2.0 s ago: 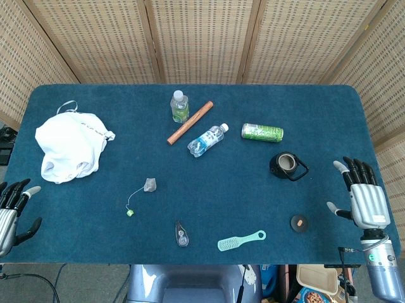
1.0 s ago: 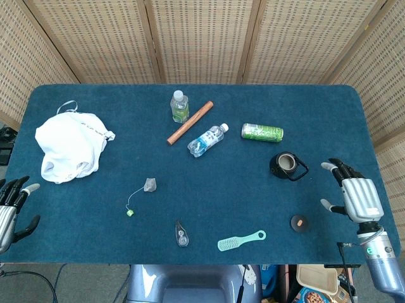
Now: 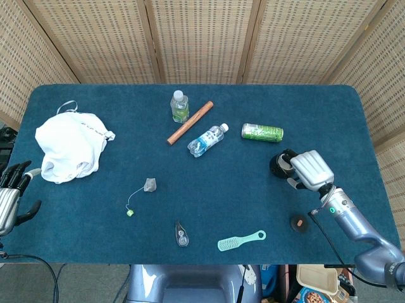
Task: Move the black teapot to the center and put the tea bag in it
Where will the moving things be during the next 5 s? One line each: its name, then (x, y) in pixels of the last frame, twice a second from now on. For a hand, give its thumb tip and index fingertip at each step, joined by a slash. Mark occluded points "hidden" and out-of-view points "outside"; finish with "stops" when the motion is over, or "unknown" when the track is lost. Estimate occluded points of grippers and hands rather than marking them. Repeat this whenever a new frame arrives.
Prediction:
black teapot: (287, 166) (287, 166) (287, 166) (287, 166) (287, 166) (287, 166) (287, 166) (287, 167) (286, 170) (286, 174) (273, 185)
right robot hand: (289, 180)/(282, 158) (293, 181)/(286, 162) (297, 184)/(291, 165) (296, 184)/(291, 165) (298, 184)/(293, 166) (298, 184)/(293, 166) (298, 186)/(293, 168) (298, 189)/(293, 171) (296, 190)/(290, 174) (292, 186)/(285, 170) (281, 181)/(279, 173)

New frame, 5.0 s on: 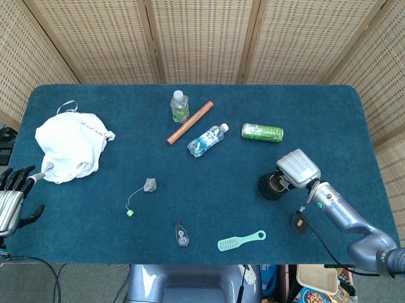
black teapot: (273, 185) (254, 190) (231, 193) (213, 195) (204, 195) (200, 194) (200, 195) (202, 196) stops
left robot hand: (44, 205)/(44, 175) (42, 206)/(43, 177) (39, 208)/(40, 177) (36, 208)/(37, 178) (33, 210)/(34, 179) (33, 211)/(34, 181) (33, 212)/(34, 182) (36, 212)/(36, 182) (37, 211)/(38, 182) (40, 210)/(41, 181) (44, 209)/(46, 179)
right robot hand: (281, 181)/(279, 173) (261, 182)/(259, 174) (238, 187)/(234, 179) (220, 189)/(214, 181) (207, 187)/(202, 181) (200, 187)/(195, 181) (199, 191)/(194, 184) (200, 197)/(195, 185) (201, 205)/(194, 181) (208, 200)/(204, 173) (222, 196)/(222, 165)

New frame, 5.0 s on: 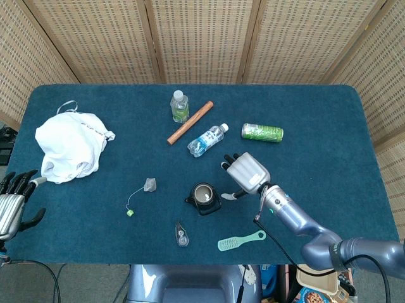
left robot hand: (44, 209)/(46, 179) (54, 205)/(59, 175) (71, 200)/(80, 172) (96, 203)/(113, 179) (112, 210)/(130, 189) (118, 215)/(132, 198) (121, 216)/(133, 201) (123, 217)/(134, 201) (128, 215)/(137, 203) (129, 216)/(138, 205) (130, 217)/(137, 208)
right robot hand: (222, 196)/(222, 165) (246, 181)/(252, 151) (263, 182)/(271, 151) (275, 184)/(285, 154) (277, 186)/(286, 157) (277, 188)/(287, 159) (278, 188)/(289, 160) (280, 189)/(290, 161) (283, 189)/(294, 162) stops

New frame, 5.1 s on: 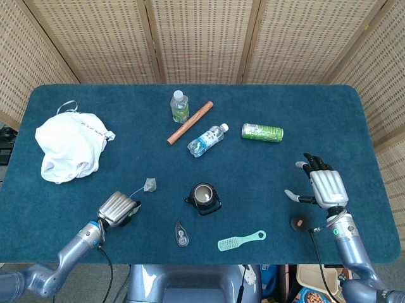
tea bag with string and tag: (148, 187) (148, 187) (148, 187) (148, 187) (148, 186) (147, 185) (143, 185) (169, 179) (200, 181) (206, 183) (201, 192)
left robot hand: (130, 217)/(137, 209) (132, 217)/(134, 213) (130, 216)/(131, 215) (129, 215)/(130, 214) (129, 208)/(131, 205) (133, 192)/(134, 189) (145, 174)/(147, 170) (169, 172)/(172, 168) (196, 174)/(199, 170) (204, 178)/(207, 176) (200, 182)/(203, 180)
right robot hand: (285, 191)/(296, 163) (285, 191)/(297, 164) (286, 191)/(298, 164) (287, 191)/(298, 164) (287, 190)/(298, 164) (287, 191)/(298, 164) (287, 190)/(298, 164) (288, 191)/(299, 164) (290, 192)/(302, 166) (294, 193)/(306, 167) (294, 193)/(306, 167)

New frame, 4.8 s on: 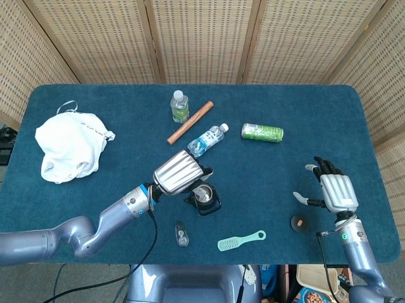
left robot hand: (202, 180)/(206, 177) (197, 186)/(200, 183) (187, 193)/(190, 190) (173, 199)/(177, 196) (167, 202)/(174, 196) (168, 202)/(183, 193) (177, 203)/(193, 194) (186, 204)/(200, 197) (187, 204)/(202, 196) (177, 199)/(194, 189) (135, 188)/(151, 166)

